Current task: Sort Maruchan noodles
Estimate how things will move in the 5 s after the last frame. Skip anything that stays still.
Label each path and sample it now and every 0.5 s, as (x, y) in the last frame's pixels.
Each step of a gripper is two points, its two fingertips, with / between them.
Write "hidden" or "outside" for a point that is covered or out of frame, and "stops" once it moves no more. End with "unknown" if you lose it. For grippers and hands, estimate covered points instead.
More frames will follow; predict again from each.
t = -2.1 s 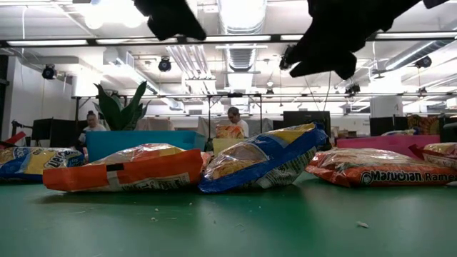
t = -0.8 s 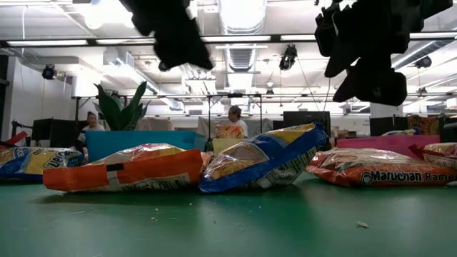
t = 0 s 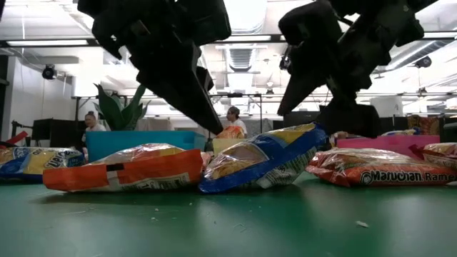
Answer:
blue and yellow ramen packet: (261, 158) (256, 160) (260, 148) (268, 146) (278, 154) (279, 155) (279, 156) (276, 153) (283, 125) (345, 98) (369, 102)
orange ramen packet with black mark: (127, 170) (121, 170) (109, 170) (102, 170) stops
orange Maruchan ramen packet: (381, 168) (380, 168) (374, 167) (369, 167) stops
robot's left gripper: (218, 130)/(214, 127) (212, 137)/(208, 135) (217, 75)/(211, 70) (219, 9)/(216, 5) (226, 101)/(223, 102) (227, 143)/(225, 144) (235, 170)/(233, 172) (239, 170)/(238, 172) (234, 106)/(233, 107) (214, 14)/(213, 13) (183, 16)/(182, 16)
robot's right gripper: (281, 116)/(301, 143) (251, 141)/(273, 164) (253, 145)/(255, 148) (269, 82)/(269, 82) (303, 95)/(307, 100) (279, 114)/(302, 138) (252, 134)/(274, 159) (252, 143)/(261, 153) (270, 113)/(271, 113) (340, 83)/(340, 83) (363, 103)/(363, 103)

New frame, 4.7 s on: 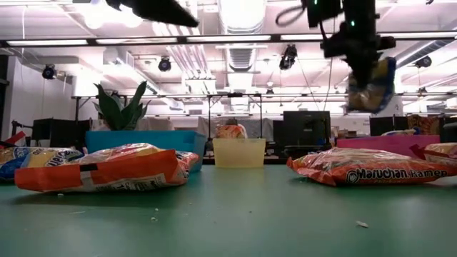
blue and yellow ramen packet: (371, 87) (368, 111) (363, 128) (364, 132) stops
robot's left gripper: (197, 25)/(197, 25) (180, 11)/(179, 11) (181, 14)/(181, 14) (182, 12)/(181, 12) (183, 10)/(183, 9) (184, 8)/(183, 7) (184, 9)/(184, 8) (194, 43)/(195, 42) (184, 66)/(183, 63) (137, 99)/(133, 91) outside
robot's right gripper: (365, 87)/(365, 87) (361, 111)/(361, 111) (355, 137)/(355, 137) (360, 149)/(360, 148) (354, 139)/(357, 137) (334, 103)/(339, 102) (302, 77)/(305, 80) (312, 116)/(314, 118) (297, 105)/(298, 107) (290, 55)/(290, 57) (290, 56)/(290, 58)

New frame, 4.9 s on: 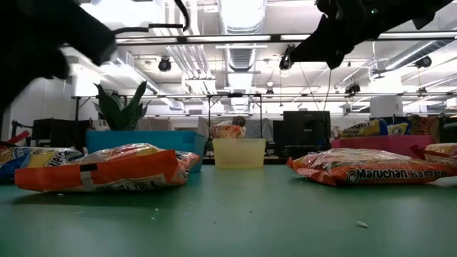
robot's right gripper: (290, 55)/(290, 58) (287, 50)/(287, 52) (281, 43)/(282, 44) (280, 38)/(280, 39) (281, 41)/(281, 42) (286, 57)/(287, 59) (294, 68)/(294, 71) stops

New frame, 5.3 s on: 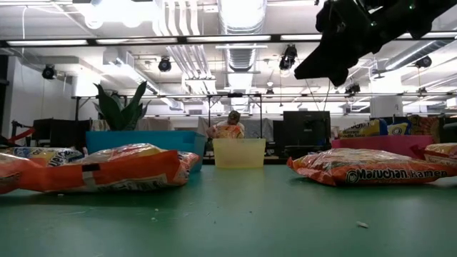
orange ramen packet with black mark: (105, 170) (116, 170) (124, 171) stops
orange and yellow ramen packet: (7, 173) (28, 111) (65, 57) (155, 40) (196, 41) (238, 42) (239, 81) (240, 120) (235, 137) (235, 146) (235, 151)
robot's left gripper: outside outside (61, 8)/(61, 6) (154, 29)/(154, 29) (217, 10)/(217, 11) (223, 33)/(224, 33) (226, 76)/(227, 76) (233, 112)/(234, 112) (224, 126)/(228, 126) (220, 129)/(229, 129) (213, 107)/(224, 109)
robot's right gripper: (296, 72)/(296, 75) (299, 81)/(300, 83) (295, 73)/(295, 76) (294, 40)/(291, 53) (293, 30)/(289, 46) outside/(282, 17) outside/(282, 19) (290, 4)/(284, 23) (290, 6)/(285, 25) (291, 5)/(285, 25) (288, 17)/(286, 37)

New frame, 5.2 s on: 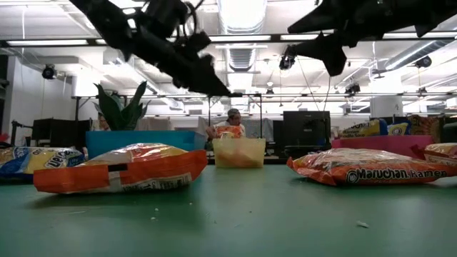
robot's left gripper: (222, 95)/(228, 94) (212, 76)/(214, 77) (216, 67)/(219, 66) (216, 66)/(220, 64) (215, 73)/(218, 72) (215, 73)/(218, 72) (217, 84)/(221, 83) (219, 104)/(221, 104) (226, 104)/(229, 105) (225, 131)/(226, 132) (222, 128)/(223, 128)
robot's right gripper: (288, 32)/(288, 49) (280, 45)/(285, 57) (273, 72)/(277, 79) (245, 105)/(249, 107) (246, 137)/(249, 137) (243, 148)/(245, 149) (245, 142)/(245, 142) (241, 116)/(241, 116) (241, 149)/(241, 149) (238, 155)/(238, 155) (244, 140)/(244, 140)

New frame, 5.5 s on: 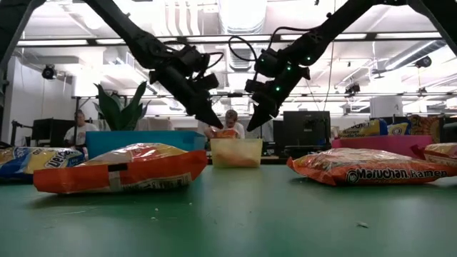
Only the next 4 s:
blue and yellow ramen packet: hidden hidden hidden (301, 159) (271, 160) stops
robot's left gripper: (221, 128)/(222, 127) (224, 101)/(224, 100) (215, 66)/(215, 65) (209, 57)/(208, 55) (211, 69)/(210, 67) (181, 97)/(180, 95) (108, 102)/(105, 98) outside outside
robot's right gripper: (250, 129)/(250, 129) (260, 108)/(260, 108) (327, 126)/(327, 126) (347, 161)/(347, 161) (292, 141)/(292, 141) (288, 145)/(288, 145) (277, 138)/(277, 138) (266, 129)/(266, 129) (253, 120)/(253, 120)

